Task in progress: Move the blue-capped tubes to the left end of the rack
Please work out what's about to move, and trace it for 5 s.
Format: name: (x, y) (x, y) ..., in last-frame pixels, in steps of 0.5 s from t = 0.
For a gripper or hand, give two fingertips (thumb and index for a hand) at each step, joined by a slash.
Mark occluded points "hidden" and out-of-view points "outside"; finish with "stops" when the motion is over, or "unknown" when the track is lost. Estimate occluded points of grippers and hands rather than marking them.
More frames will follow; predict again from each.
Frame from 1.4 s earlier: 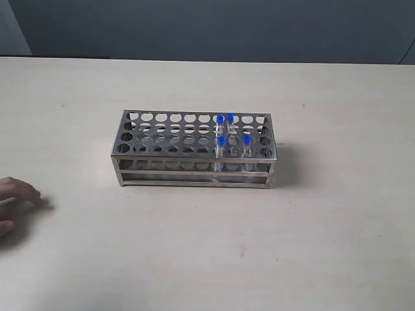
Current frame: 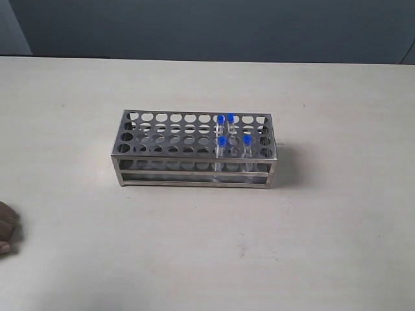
blue-capped clear tube: (248, 157) (248, 157) (248, 157) (248, 157) (248, 157) (248, 156) (252, 128) hidden (135, 115) (136, 119) (136, 124)
human hand: (8, 247)/(12, 235) (5, 238)/(17, 226) (2, 229)/(23, 217) (0, 224)/(21, 211) (0, 212)/(20, 198) (3, 211)/(26, 187) (12, 221)/(40, 190) (16, 242)/(54, 205) (3, 267)/(55, 216) (0, 272)/(54, 218) (0, 272)/(54, 218)
robot's right gripper: outside (316, 10)/(316, 10) (246, 106)/(262, 92) (241, 144)/(263, 127) (232, 143)/(254, 126) (236, 135)/(242, 130) (240, 113)/(244, 109) (173, 38)/(179, 32) (115, 60)/(121, 56) (100, 80)/(105, 75) (110, 82)/(115, 78)

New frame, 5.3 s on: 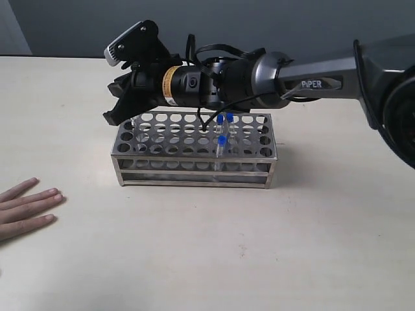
blue-capped clear tube: (219, 158) (219, 158) (219, 158) (219, 158) (219, 158) (218, 152) (201, 140) (164, 121) (129, 104) (132, 123) (132, 134)
human hand: (0, 272)/(54, 218) (0, 272)/(54, 218) (7, 252)/(48, 216) (6, 225)/(27, 207) (5, 219)/(23, 205) (6, 220)/(28, 207) (7, 222)/(31, 209) (8, 223)/(30, 213) (8, 224)/(29, 216) stops
robot's right gripper: (111, 86)/(116, 82) (110, 95)/(129, 80) (202, 12)/(214, 7) (229, 99)/(250, 88) (206, 142)/(231, 129) (208, 145)/(224, 139) (210, 94)/(218, 90) (134, 68)/(142, 62) (111, 80)/(118, 74) (116, 101)/(123, 95) (127, 78)/(142, 66)

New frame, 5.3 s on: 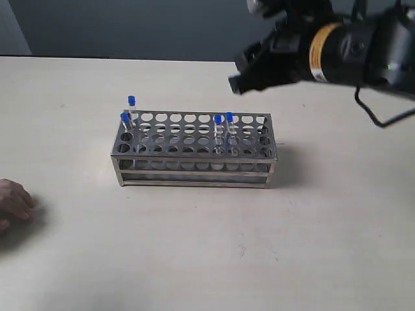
blue-capped clear tube: (232, 135) (232, 135) (232, 135) (232, 135) (232, 135) (232, 134) (233, 134) hidden hidden (129, 130) (131, 143)
human hand: (8, 224)/(29, 217) (8, 224)/(29, 217) (8, 224)/(29, 217) (8, 224)/(29, 216) (8, 223)/(29, 214) (8, 223)/(29, 214) (8, 223)/(29, 215) (9, 223)/(29, 216) (10, 224)/(29, 218) (9, 223)/(22, 224) (5, 220)/(18, 225)
robot's right gripper: (234, 65)/(263, 48) (224, 138)/(246, 119) (223, 126)/(247, 110) (222, 124)/(246, 110) (224, 115)/(248, 100) (224, 109)/(249, 94) (229, 108)/(236, 104) (212, 27)/(221, 21) (101, 71)/(109, 64) (105, 93)/(112, 87) (106, 120)/(129, 101)

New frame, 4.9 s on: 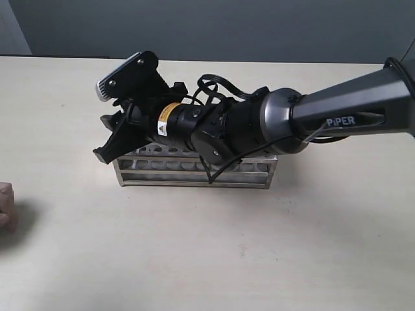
blue-capped clear tube: hidden (219, 136) (219, 136) (219, 135) (218, 120) (187, 77) (122, 116) (120, 134) (120, 132) (125, 134) (127, 146)
human hand: (7, 218)/(12, 228) (1, 224)/(36, 215) (2, 212)/(36, 209) (1, 206)/(35, 201) (0, 210)/(29, 197) (0, 209)/(23, 196) (0, 211)/(24, 200) (0, 213)/(25, 202) (0, 213)/(25, 202) (0, 214)/(26, 203) (3, 219)/(34, 201)
robot's right gripper: (105, 117)/(124, 102) (159, 35)/(186, 16) (207, 88)/(232, 76) (205, 120)/(228, 109) (212, 113)/(219, 110) (161, 45)/(170, 40) (99, 107)/(107, 101) (97, 115)/(104, 108) (99, 116)/(107, 109) (112, 122)/(120, 116) (113, 52)/(115, 50)

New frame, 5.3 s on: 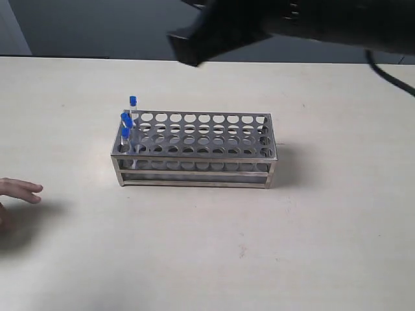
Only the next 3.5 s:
human hand: (5, 222)/(40, 200) (6, 228)/(36, 208) (7, 235)/(33, 216) (8, 234)/(26, 218) (9, 231)/(19, 218) (10, 229)/(11, 219) stops

